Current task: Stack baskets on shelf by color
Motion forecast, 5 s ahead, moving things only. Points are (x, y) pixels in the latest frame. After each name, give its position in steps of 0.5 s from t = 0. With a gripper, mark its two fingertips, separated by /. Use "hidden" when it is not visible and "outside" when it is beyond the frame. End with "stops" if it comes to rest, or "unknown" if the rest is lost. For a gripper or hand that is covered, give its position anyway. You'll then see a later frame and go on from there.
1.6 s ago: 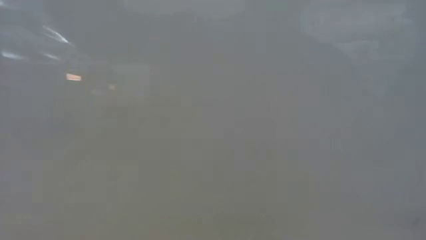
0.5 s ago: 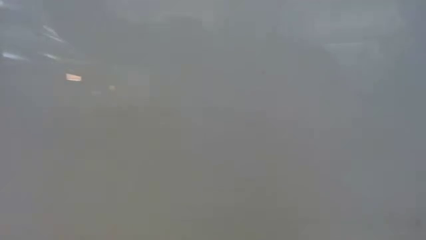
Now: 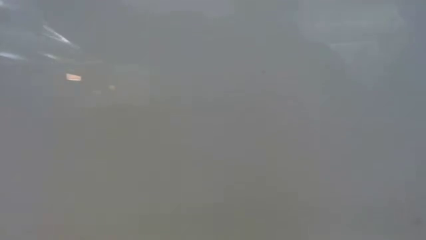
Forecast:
white plastic basket: (213, 120) (213, 120) (213, 120) (213, 120) (213, 120) (213, 120) (213, 120) (213, 120) (213, 120) (143, 122) (88, 120)
left gripper: outside outside outside outside outside outside outside outside outside (64, 79)/(79, 77) (84, 67)/(136, 57)

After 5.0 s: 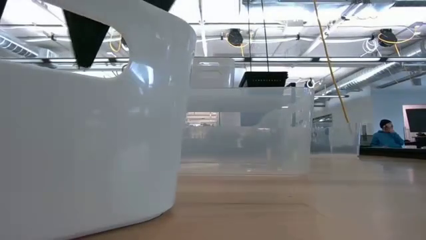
white plastic basket: (88, 120) (88, 120) (88, 120) (75, 121) (94, 82) (122, 33) (153, 9) (172, 9) (182, 23) (193, 36) (204, 50)
left gripper: (84, 67)/(136, 57) (136, 13)/(170, 19) (132, 50)/(159, 34) (106, 82)/(130, 77) outside outside outside outside outside (200, 20)/(202, 18) (199, 21)/(202, 19)

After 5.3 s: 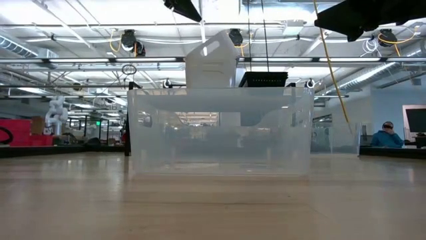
white plastic basket: (212, 60) (212, 60) (212, 61) (209, 57) (206, 53) (208, 63) (210, 69) stops
left gripper: (198, 21)/(202, 19) (195, 49)/(198, 47) (196, 53)/(198, 51) (192, 46)/(195, 44) (188, 38)/(190, 36) (187, 36)/(190, 34) (191, 39)/(194, 37) (200, 46)/(203, 43) (208, 52)/(212, 50) (208, 55)/(212, 52) (197, 52)/(201, 49)
right gripper: (313, 25)/(317, 15) (313, 24)/(317, 15) (313, 24)/(317, 15) (313, 23)/(317, 13) (312, 21)/(316, 12) (311, 20)/(315, 10) (311, 20)/(315, 9) (311, 20)/(315, 9) (311, 19)/(315, 9) (313, 35)/(317, 26) (318, 69)/(322, 63)

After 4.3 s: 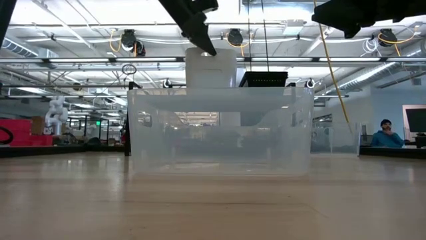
clear plastic basket: (331, 140) (331, 140) (331, 140) (331, 140) (333, 139) (337, 110) (303, 54) (233, 13) (180, 17) (166, 35) (167, 49)
left gripper: (213, 56)/(216, 54) (202, 54)/(206, 50) (191, 51)/(196, 47) (180, 49)/(186, 43) (167, 43)/(175, 39) (164, 42)/(171, 39) (152, 39)/(159, 37) (141, 40)/(147, 37) (136, 43)/(142, 40) (133, 44)/(138, 42) (133, 44)/(137, 42)
right gripper: (311, 19)/(315, 9) (316, 53)/(320, 46) (320, 87)/(324, 83) (325, 121)/(329, 121) (328, 135)/(331, 135) (323, 106)/(326, 106) (283, 46)/(286, 47) (248, 7)/(251, 9) outside (160, 23)/(164, 22) (158, 32)/(166, 22)

